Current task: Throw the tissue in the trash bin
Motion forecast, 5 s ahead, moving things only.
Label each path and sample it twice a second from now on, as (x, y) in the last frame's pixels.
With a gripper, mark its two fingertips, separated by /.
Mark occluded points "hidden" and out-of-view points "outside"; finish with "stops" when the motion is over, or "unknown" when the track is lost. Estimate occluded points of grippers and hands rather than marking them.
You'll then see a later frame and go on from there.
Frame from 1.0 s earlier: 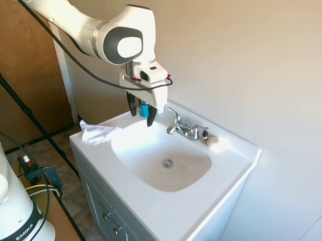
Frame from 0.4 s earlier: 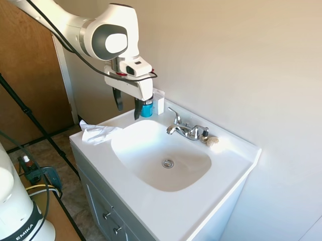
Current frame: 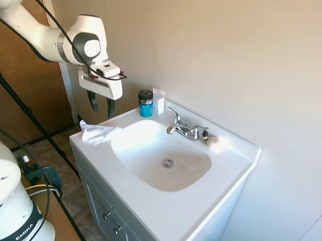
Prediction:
white crumpled tissue: (98, 134) (98, 134) (98, 134) (98, 134) (97, 133) (98, 122) (99, 110) (97, 105) (102, 110) (106, 112) hidden
gripper: (111, 117)/(98, 111) (106, 128)/(94, 122) (107, 134)/(96, 128) (106, 134)/(96, 128) (103, 132)/(98, 129) (103, 131)/(102, 130) (100, 111)/(100, 111) (94, 97)/(94, 97) (101, 106)/(101, 106) (103, 107)/(103, 107) (105, 106)/(101, 105)

